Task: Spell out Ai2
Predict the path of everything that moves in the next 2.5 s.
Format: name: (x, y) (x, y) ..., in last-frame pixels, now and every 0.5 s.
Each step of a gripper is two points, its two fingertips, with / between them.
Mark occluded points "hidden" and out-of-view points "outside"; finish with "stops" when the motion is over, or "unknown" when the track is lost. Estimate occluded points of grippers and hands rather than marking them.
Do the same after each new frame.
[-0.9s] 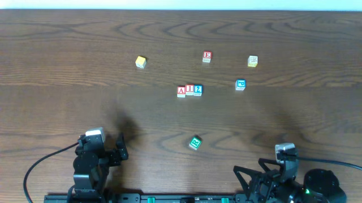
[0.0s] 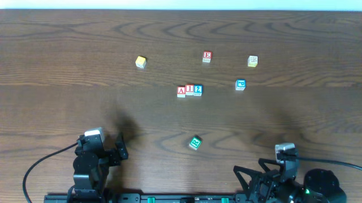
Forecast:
robot's right gripper: (235, 168)/(258, 161) (256, 137)/(285, 137) (249, 142)/(278, 139) (247, 144)/(275, 141) stops

